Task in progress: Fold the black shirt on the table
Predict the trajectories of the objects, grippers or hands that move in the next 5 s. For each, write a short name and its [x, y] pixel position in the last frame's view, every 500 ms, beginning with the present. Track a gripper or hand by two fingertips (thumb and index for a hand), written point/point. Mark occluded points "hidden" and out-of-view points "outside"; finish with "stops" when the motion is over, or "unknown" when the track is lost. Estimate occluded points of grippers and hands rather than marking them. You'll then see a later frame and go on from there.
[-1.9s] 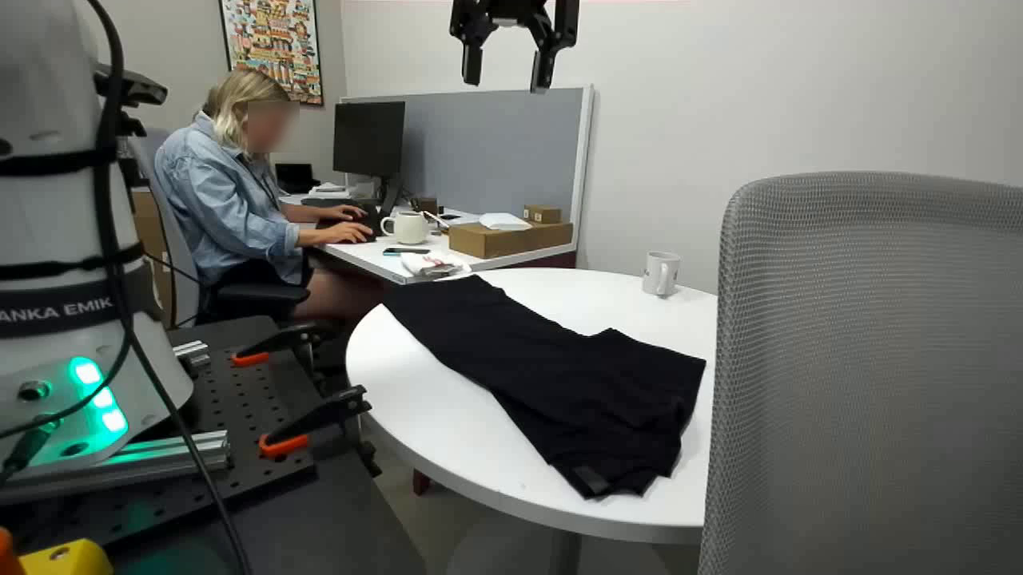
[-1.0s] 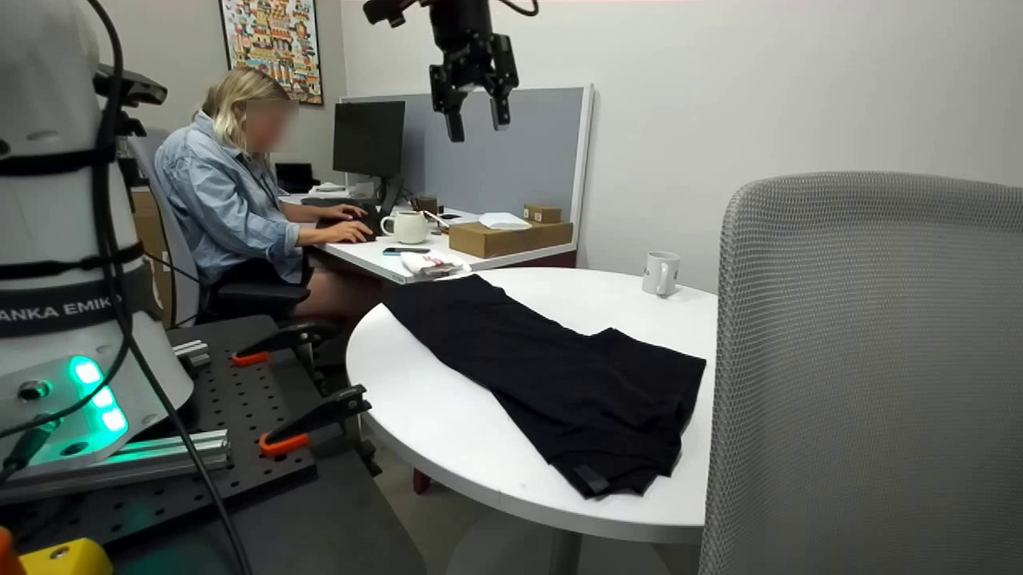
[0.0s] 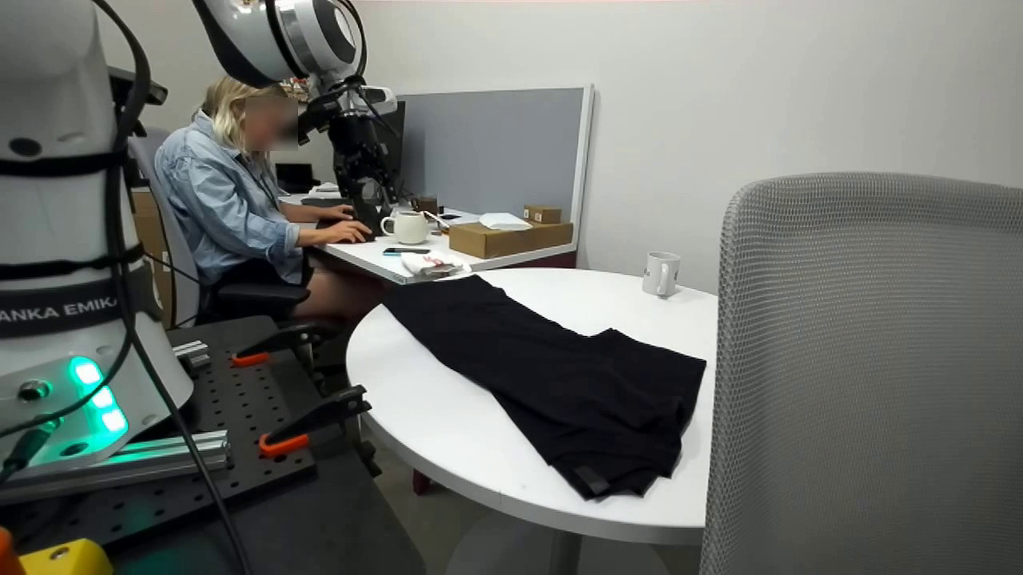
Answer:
black shirt: [559, 377] [559, 377] [559, 377] [559, 377] [559, 377] [559, 377] [559, 377] [551, 372] [540, 365] [531, 356] [528, 346]
hand on the left: [355, 230]/[372, 232] [349, 229]/[367, 233] [339, 220]/[355, 222] [343, 221]/[361, 221] [331, 219]/[348, 219] [331, 221]/[348, 221] [331, 223]/[348, 223] [335, 221]/[353, 221] [341, 218]/[360, 218] stops
gripper: [395, 207]/[367, 217] [400, 227]/[375, 234] [402, 240]/[378, 247] [407, 256]/[385, 264] [408, 270]/[387, 278] [408, 280]/[387, 288] [401, 284]/[385, 291] [402, 288]/[398, 290] [401, 268]/[401, 269] [420, 204]/[419, 204] [472, 177]/[472, 177]

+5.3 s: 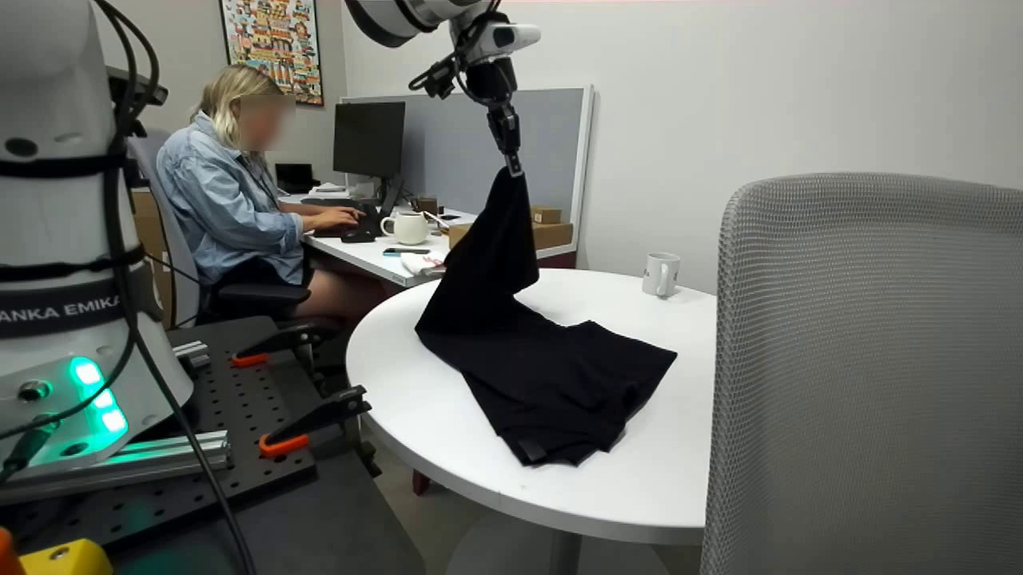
black shirt: [532, 340] [549, 342] [559, 346] [556, 365] [554, 381] stops
hand on the left: [344, 217]/[363, 216] [343, 217]/[362, 216] [341, 217]/[361, 215] [333, 220]/[352, 221] [327, 227]/[344, 229] [328, 228]/[345, 230] [332, 221]/[349, 222] [337, 219]/[355, 219] [341, 217]/[360, 217] [344, 218]/[363, 216] [347, 224]/[366, 225]
gripper: [518, 174]/[517, 174] [594, 188]/[594, 188] [611, 211]/[610, 211] [614, 251]/[613, 251] [612, 319]/[609, 306] [603, 287]/[582, 277] [548, 255]/[520, 254] [525, 281]/[496, 277] [544, 310]/[512, 303] [549, 336]/[515, 330] [543, 357]/[509, 350]

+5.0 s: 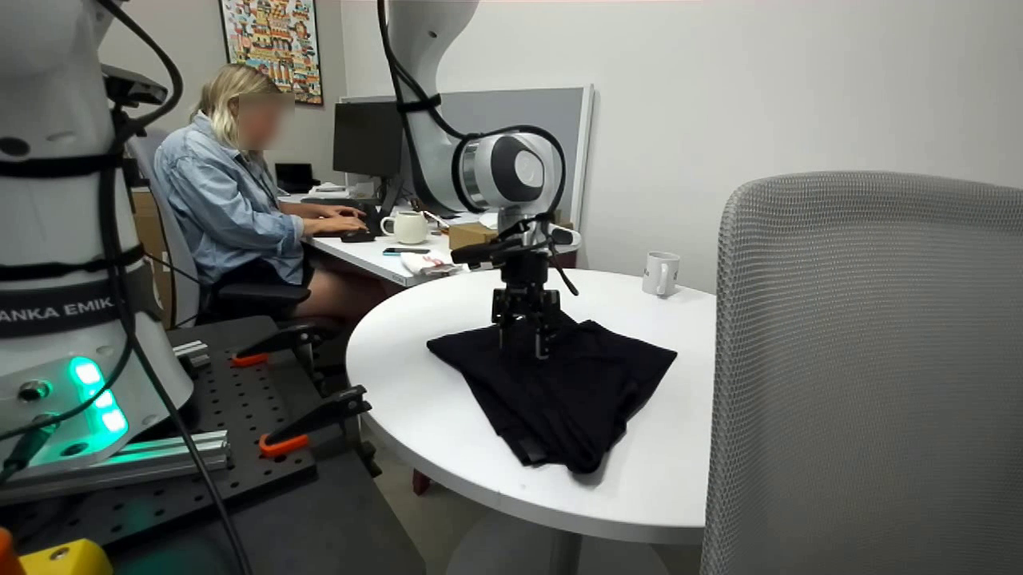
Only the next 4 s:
black shirt: [555, 382] [555, 382] [561, 383] [565, 385] [569, 386] [571, 385] [587, 372] [589, 382] [587, 396]
gripper: [543, 357]/[509, 350] [531, 360]/[511, 357] [537, 355]/[535, 354] [559, 341]/[557, 341] [559, 335]/[558, 335] [585, 327]/[583, 326] [700, 289]/[694, 291] [759, 248]/[718, 260] [715, 257]/[667, 263]

